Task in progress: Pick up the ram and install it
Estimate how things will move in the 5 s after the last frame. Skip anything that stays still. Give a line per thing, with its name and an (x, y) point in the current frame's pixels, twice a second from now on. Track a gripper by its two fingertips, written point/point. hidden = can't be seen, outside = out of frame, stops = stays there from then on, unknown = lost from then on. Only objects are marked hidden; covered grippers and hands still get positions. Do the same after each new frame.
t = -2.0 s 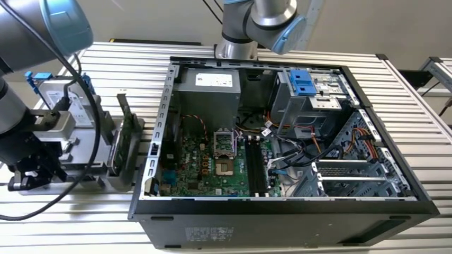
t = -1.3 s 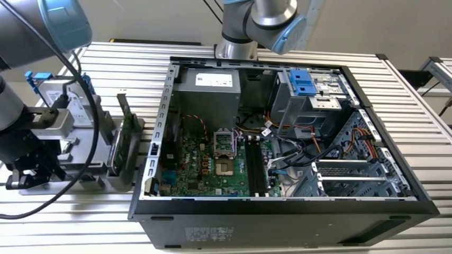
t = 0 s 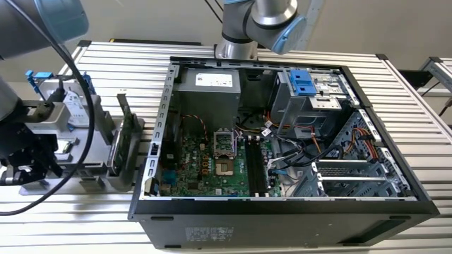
RAM stick: (57, 175) (56, 173) (54, 171) (53, 170) (51, 168) (49, 167) (48, 165) (46, 163) (44, 162) (42, 160) (41, 158)
gripper: (57, 177)/(57, 177) (55, 176)/(55, 176) (54, 174)/(54, 174) (52, 172)/(52, 172) (50, 171)/(50, 171) (49, 169)/(49, 169) (47, 168)/(47, 168) (46, 166)/(46, 166) (44, 165)/(44, 165) (43, 163)/(43, 163) (41, 161)/(41, 161)

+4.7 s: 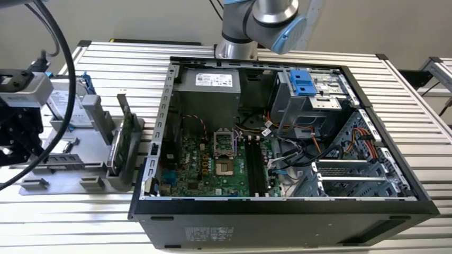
RAM stick: (42, 159) (40, 157) (38, 155) (36, 153) (35, 152) (33, 150) (31, 148) (29, 146) (27, 144) (25, 142) (23, 140)
gripper: (42, 162)/(42, 162) (40, 161)/(40, 161) (39, 159)/(39, 159) (37, 157)/(37, 157) (35, 155)/(35, 155) (33, 153)/(33, 153) (31, 151)/(31, 151) (29, 150)/(29, 150) (27, 148)/(27, 148) (25, 146)/(25, 146) (23, 144)/(23, 144)

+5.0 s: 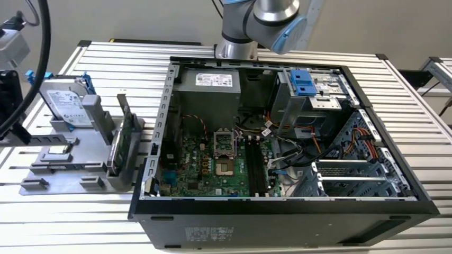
RAM stick: (23, 140) (21, 139) (19, 137) (17, 135) (15, 133) (13, 132) (11, 130) (9, 129) (7, 127) (5, 125) (3, 124)
gripper: (23, 144)/(23, 144) (21, 142)/(21, 142) (20, 140)/(20, 140) (18, 138)/(18, 138) (16, 137)/(16, 137) (14, 135)/(14, 135) (13, 133)/(13, 133) (11, 132)/(11, 132) (10, 130)/(10, 130) (8, 128)/(8, 128) (6, 126)/(6, 126)

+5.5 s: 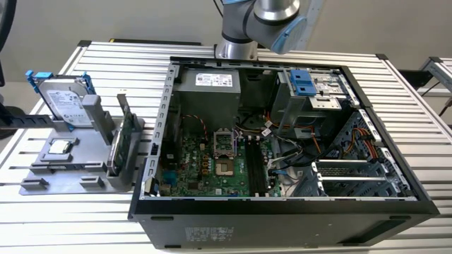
RAM stick: (1, 122) (1, 121) (1, 120) (5, 120) (8, 120) (12, 120) (18, 120) (23, 120) (29, 121) (34, 121) (40, 121)
gripper: (4, 125)/(4, 125) (3, 123)/(3, 123) (2, 123)/(2, 123) (4, 122)/(4, 122) (9, 122)/(9, 122) (14, 122)/(14, 122) (20, 122)/(20, 122) (27, 122)/(27, 122) (33, 123)/(33, 123) (39, 123)/(39, 123) (45, 123)/(45, 123)

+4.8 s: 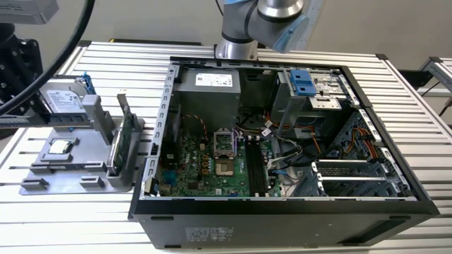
RAM stick: (37, 121) (43, 121) (48, 121) (54, 121) (59, 121) (64, 121) (69, 121) (75, 121) (80, 121) (85, 121) (90, 121)
gripper: (42, 123)/(42, 123) (48, 123)/(48, 123) (53, 123)/(53, 123) (59, 123)/(59, 123) (64, 123)/(64, 123) (70, 123)/(70, 123) (75, 123)/(75, 123) (80, 123)/(80, 123) (85, 123)/(85, 123) (90, 123)/(90, 123) (95, 123)/(95, 123)

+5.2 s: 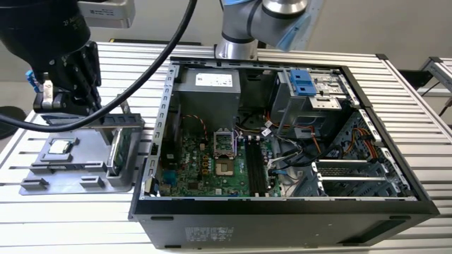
RAM stick: (93, 121) (98, 121) (103, 121) (108, 121) (113, 121) (118, 121) (123, 121) (128, 121) (133, 121) (139, 121) (144, 121)
gripper: (97, 123)/(97, 123) (102, 123)/(102, 123) (107, 123)/(107, 123) (112, 123)/(112, 123) (117, 123)/(117, 123) (123, 123)/(123, 123) (128, 123)/(128, 123) (133, 123)/(133, 123) (139, 123)/(139, 123) (144, 123)/(144, 123) (149, 123)/(149, 123)

